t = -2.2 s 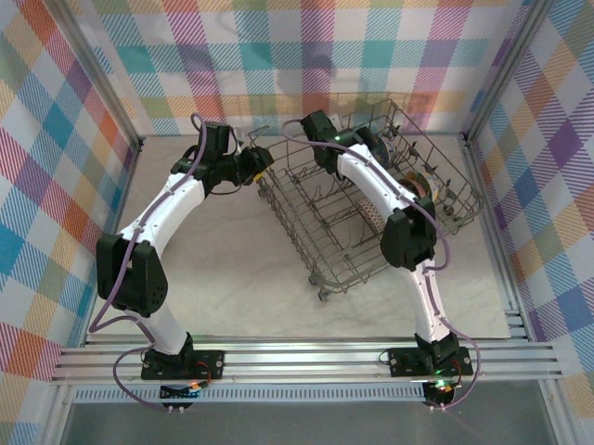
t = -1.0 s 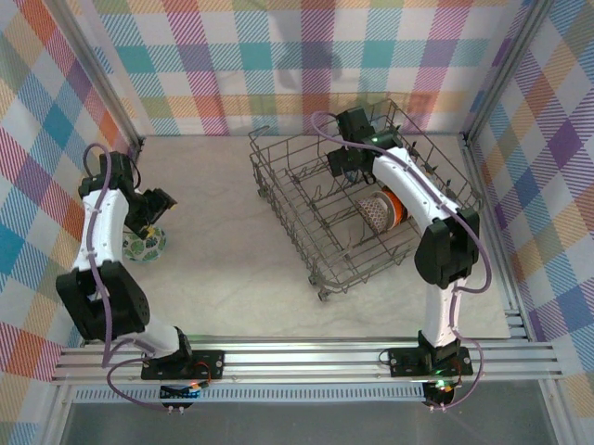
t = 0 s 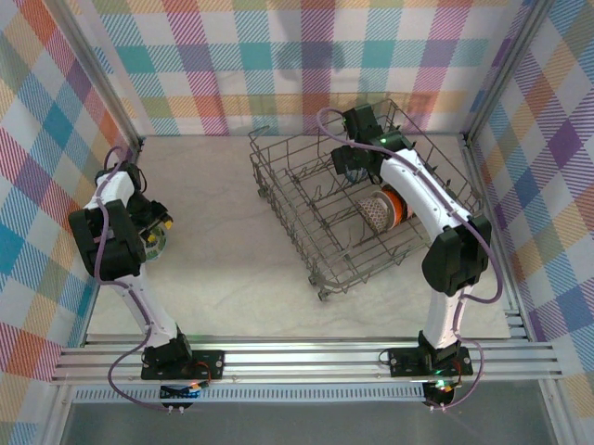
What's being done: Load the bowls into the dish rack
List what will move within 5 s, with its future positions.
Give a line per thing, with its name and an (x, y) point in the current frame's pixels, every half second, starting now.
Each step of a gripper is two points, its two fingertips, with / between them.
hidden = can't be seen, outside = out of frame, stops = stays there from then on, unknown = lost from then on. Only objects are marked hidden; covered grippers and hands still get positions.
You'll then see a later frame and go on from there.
green leaf-patterned bowl: (144, 243) (141, 244) (150, 230) (172, 178) (219, 138) (235, 130) (244, 125) (246, 123) (250, 122) (255, 122) (260, 121)
robot's left gripper: (155, 238)/(166, 229) (158, 237)/(162, 234) (161, 224)/(162, 222) (178, 149)/(179, 147) (221, 114)/(221, 112) (235, 107)/(235, 105) (239, 105)/(239, 103) (241, 105)/(242, 103) (245, 106)/(246, 104) (252, 109)/(255, 102) (252, 107)/(260, 92)
robot's right gripper: (345, 160)/(378, 150) (345, 161)/(378, 150) (343, 161)/(375, 151) (317, 139)/(344, 129) (255, 144)/(273, 132) (248, 135)/(261, 126) (248, 137)/(260, 130) (249, 128)/(260, 123) (255, 127)/(262, 124) (265, 121)/(269, 120) (271, 119)/(274, 118)

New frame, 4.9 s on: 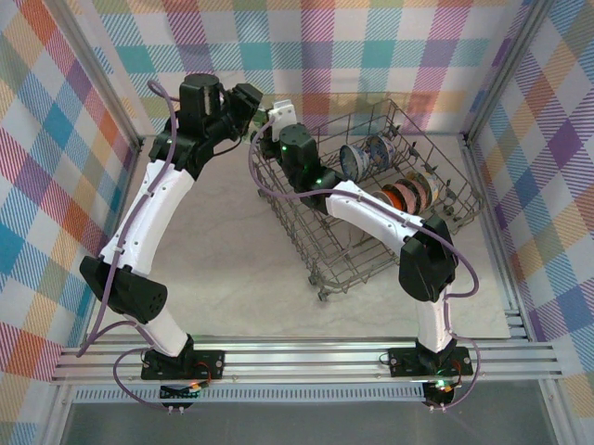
green leaf-patterned bowl: (259, 121) (266, 119) (296, 115) (328, 124) (339, 141) (334, 157) (329, 173) (326, 174) stops
robot's left gripper: (252, 109)/(259, 95) (248, 99)/(260, 79) (216, 91)/(230, 72) (235, 133)/(249, 118) (241, 149)/(256, 136) (244, 159)/(258, 146) (250, 162)/(264, 150) stops
robot's right gripper: (269, 121)/(272, 120) (290, 119)/(293, 119) (315, 122)/(317, 121) (363, 123)/(366, 123) (362, 147)/(364, 147) (361, 160)/(363, 160) (357, 159)/(359, 158) (348, 155)/(350, 154) (341, 154)/(342, 153) (338, 164)/(345, 160) (326, 170)/(347, 160)

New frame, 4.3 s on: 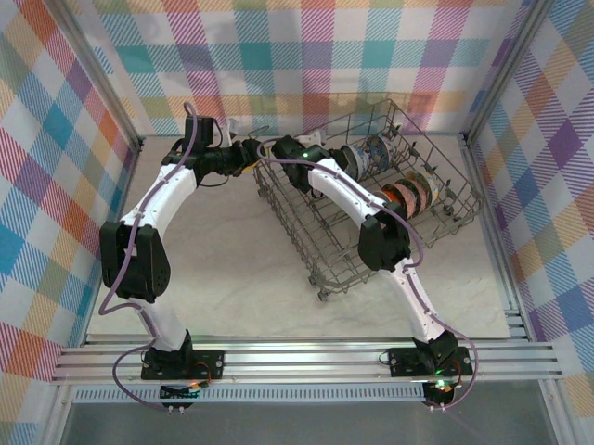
green leaf-patterned bowl: (321, 175) (323, 176) (326, 176) (327, 176) (327, 176) (325, 175) (316, 171) (298, 165) (288, 162) (288, 162) (280, 162)
grey wire dish rack: (360, 193) (360, 193) (360, 193) (360, 193) (360, 193) (359, 193) (348, 191) (326, 189) (313, 187) (313, 187) (300, 188)
blue and white floral bowl: (355, 163) hidden hidden hidden (355, 163) (353, 163) (344, 161) (328, 158) (317, 157) (317, 157) (311, 159)
dark blue patterned bowl: (380, 153) (380, 153) (380, 153) hidden hidden hidden hidden (358, 152) (349, 152) (349, 152) (342, 156)
brown lattice-patterned bowl: hidden hidden (374, 214) (374, 214) (374, 214) (371, 214) (356, 212) (329, 210) (313, 210) (313, 210) (297, 211)
orange bowl: (389, 209) hidden hidden hidden (389, 209) (387, 209) (373, 208) (346, 208) (330, 208) (330, 208) (316, 210)
pink patterned bowl: (402, 201) (402, 201) (402, 201) (402, 201) (402, 201) (400, 202) (386, 202) (361, 203) (345, 204) (345, 204) (331, 209)
dark-rimmed pink bowl: (413, 196) (413, 196) (413, 196) (413, 196) (413, 196) (411, 197) (399, 198) (375, 200) (360, 201) (360, 201) (348, 207)
yellow and white patterned bowl: (424, 189) (424, 189) (424, 189) hidden hidden hidden hidden (389, 196) (375, 197) (375, 197) (364, 204)
robot's left gripper: (255, 162)/(266, 154) (255, 162)/(266, 154) (251, 168)/(266, 157) (260, 178)/(281, 167) (279, 200)/(298, 194) (276, 184)/(283, 182) (256, 168)/(259, 167) (224, 152)/(226, 151) (199, 147)/(220, 139) (172, 145)/(195, 132) (161, 167)/(182, 151)
robot's right gripper: (340, 161)/(345, 158) (331, 168)/(345, 162) (321, 154)/(350, 143) (331, 145)/(363, 135) (359, 142)/(393, 135) (368, 152)/(401, 146) (384, 151)/(418, 147) (423, 154)/(454, 156) (427, 177)/(452, 180) (407, 211)/(429, 214) (394, 220)/(416, 222)

